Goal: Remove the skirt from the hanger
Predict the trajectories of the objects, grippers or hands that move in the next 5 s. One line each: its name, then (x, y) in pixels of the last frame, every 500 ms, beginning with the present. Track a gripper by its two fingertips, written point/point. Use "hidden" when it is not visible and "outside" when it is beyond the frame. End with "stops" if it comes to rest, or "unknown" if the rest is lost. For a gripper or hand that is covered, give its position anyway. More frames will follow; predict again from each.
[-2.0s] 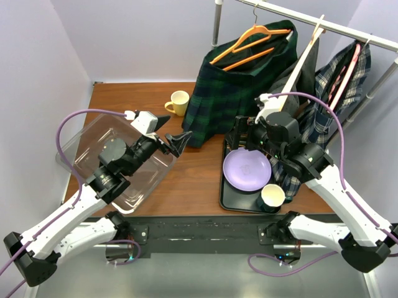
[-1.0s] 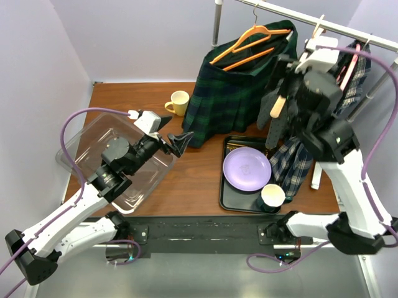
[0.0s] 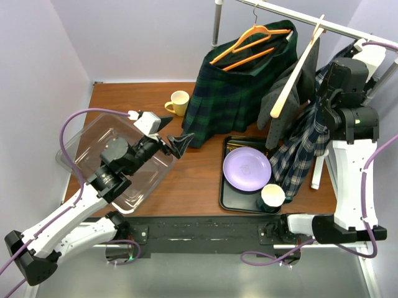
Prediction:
navy plaid skirt: (317, 121) (317, 121) (316, 120) (317, 115) (313, 119) (307, 128) (302, 133) (300, 136) (297, 138) (288, 131) (275, 110)
pink wavy hanger: (346, 76) (347, 76) (352, 74) (356, 68) (356, 68) (351, 75) (348, 82) (345, 85) (343, 92) (344, 99) (353, 96)
gray dotted skirt: (289, 96) (289, 96) (289, 96) (289, 96) (288, 96) (287, 96) (287, 96) (286, 97) (285, 97) (286, 90) (292, 88)
cream hanger: (299, 70) (299, 70) (299, 70) (299, 70) (298, 69) (297, 68) (297, 68) (296, 67) (294, 65) (292, 56) (298, 55)
robot's left gripper: (173, 117)/(193, 133) (175, 118)/(194, 134) (176, 118)/(195, 134) (177, 120)/(196, 135) (179, 89)/(200, 108) (225, 99)/(243, 119) (264, 114)/(282, 139) (300, 139)/(316, 165) (298, 153)/(298, 153) (277, 145)/(277, 145) (229, 120)/(229, 120)
robot's right gripper: (334, 85)/(353, 93) (336, 86)/(342, 89) (343, 80)/(345, 81) (347, 73)/(349, 74) (351, 72)/(353, 73) (347, 78)/(349, 80) (344, 86)/(345, 88) (341, 88)/(342, 90) (343, 92)/(344, 94) (353, 90)/(354, 92) (379, 92)/(379, 93)

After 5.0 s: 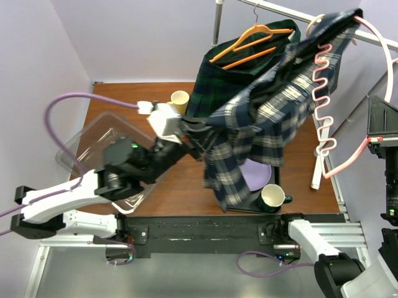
navy plaid skirt: (274, 109) (215, 96) (187, 99) (156, 98) (157, 93) (176, 79) (151, 90) (140, 105) (120, 106) (94, 114) (93, 101)
pink wavy hanger: (353, 96) (319, 99) (295, 109) (274, 121) (272, 120) (292, 98) (251, 107) (250, 111) (252, 113) (271, 110) (266, 111)
robot's left gripper: (226, 119)/(226, 119) (159, 97)/(159, 97) (123, 78)/(124, 78) (95, 74)/(95, 74) (107, 75)/(107, 75) (124, 83)/(125, 83) (100, 75)/(100, 75) (77, 75)/(77, 75) (61, 60)/(62, 60) (62, 72)/(62, 72) (30, 51)/(30, 51)
robot's right gripper: (378, 91)/(379, 93) (338, 94)/(339, 95) (320, 102)/(321, 101) (303, 117)/(304, 116) (300, 123)/(301, 122) (327, 97)/(327, 96) (276, 102)/(276, 102) (271, 108)/(272, 108) (269, 113)/(270, 112) (310, 117)/(310, 116) (297, 110)/(298, 109)

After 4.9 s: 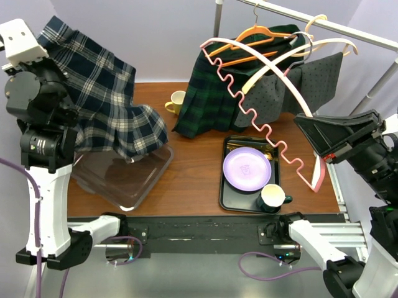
navy plaid skirt: (96, 99) (72, 112) (74, 111) (72, 109) (72, 107) (70, 110) (95, 132) (116, 146) (119, 164) stops
pink wavy hanger: (266, 110) (265, 112) (262, 113) (262, 112) (261, 110) (260, 109) (258, 111) (256, 113) (255, 112) (253, 110) (251, 110)
robot's left gripper: (31, 51)/(32, 51) (17, 62)/(18, 62) (20, 60)/(20, 60) (7, 64)/(7, 64) (12, 62)/(12, 61) outside (72, 78)/(73, 78) (92, 119)/(93, 119) (98, 157)/(99, 156) (75, 129)/(93, 114) (100, 164)/(108, 155)
robot's right gripper: (297, 110)/(298, 109) (293, 110)/(294, 109) (290, 110)/(290, 109) (291, 109)/(292, 109) (290, 107)/(291, 107) (289, 106)/(290, 105) (286, 108)/(287, 108) (281, 109)/(282, 108) (280, 107)/(281, 107) (276, 105)/(277, 105) (273, 105)/(274, 105)

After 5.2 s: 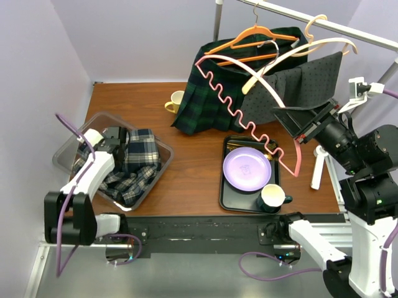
pink wavy hanger: (250, 109) (250, 109) (250, 110) (250, 109) (252, 110) (255, 112) (293, 107) (344, 107) (365, 109) (357, 112) (353, 102)
gray dotted skirt: (289, 89) (289, 89) (289, 89) (289, 89) (289, 89) (289, 89) (291, 89) (303, 92) (302, 100) (303, 96) (303, 97)
cream hanger: (300, 54) (300, 54) (300, 54) (300, 54) (300, 54) (300, 54) (301, 55) (311, 64) (323, 74) stops
robot's left gripper: (106, 167)/(112, 159) (95, 129)/(109, 112) (129, 148)/(149, 142) (119, 146)/(119, 146) (111, 159)/(111, 159) (101, 135)/(112, 125) (128, 127)/(149, 125) (136, 130)/(156, 134) stops
robot's right gripper: (274, 105)/(274, 105) (274, 105)/(275, 105) (273, 105)/(274, 105) (275, 105)/(275, 104) (275, 105)/(275, 104) (275, 107)/(276, 107) (307, 96)/(309, 97) (351, 99)/(353, 99) (381, 103)/(383, 105) (352, 99)/(354, 101) (349, 92)/(352, 93)

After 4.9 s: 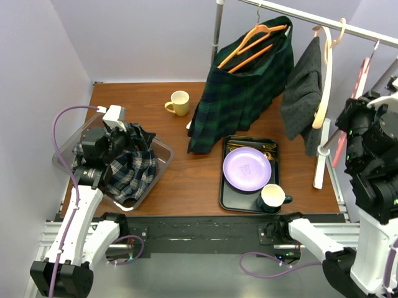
pink wavy hanger: (354, 104) (341, 89) (345, 77) (351, 78) (352, 79) (350, 83) (352, 89) (357, 85) (361, 81) (355, 86) (365, 89)
robot's right gripper: (351, 96)/(353, 97) (339, 79)/(342, 80) (346, 68)/(349, 69) (349, 68)/(351, 69) (352, 72)/(354, 73) (355, 73)/(379, 86) (330, 69)/(350, 76) (317, 82)/(332, 87) (323, 78)/(326, 80) (324, 71)/(328, 72) (328, 66)/(332, 68)

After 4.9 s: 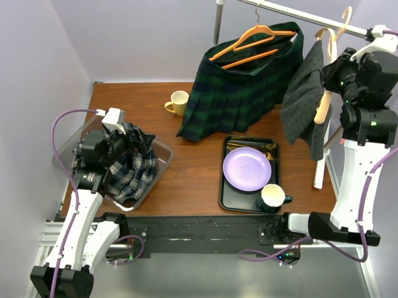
pink wavy hanger: (364, 90) (371, 84) (363, 80) (360, 80) (364, 84) (364, 86) (363, 85) (362, 85) (360, 88) (359, 91) (361, 92)
gray dotted skirt: (304, 102) (302, 104) (300, 125) (296, 131) (282, 111) (259, 88) (232, 92) (204, 109) (190, 115) (184, 120) (183, 126)
cream hanger: (330, 68) (330, 71) (325, 92) (315, 98) (294, 77) (273, 49) (233, 57) (201, 75) (186, 82) (181, 90) (187, 99)
robot's left gripper: (134, 131)/(153, 134) (134, 131)/(153, 134) (135, 131)/(154, 135) (139, 125)/(157, 132) (135, 117)/(153, 128) (141, 115)/(156, 129) (141, 116)/(156, 127) (141, 111)/(156, 122) (148, 106)/(163, 118) (160, 106)/(172, 113) (159, 114)/(159, 114)
robot's right gripper: (327, 67)/(331, 68) (326, 69)/(330, 70) (325, 90)/(329, 92) (317, 98)/(320, 99) (301, 91)/(303, 89) (287, 59)/(288, 59) (237, 67)/(237, 67) (212, 85)/(212, 84) (194, 91)/(194, 90) (183, 98)/(183, 98) (187, 101)/(188, 100)

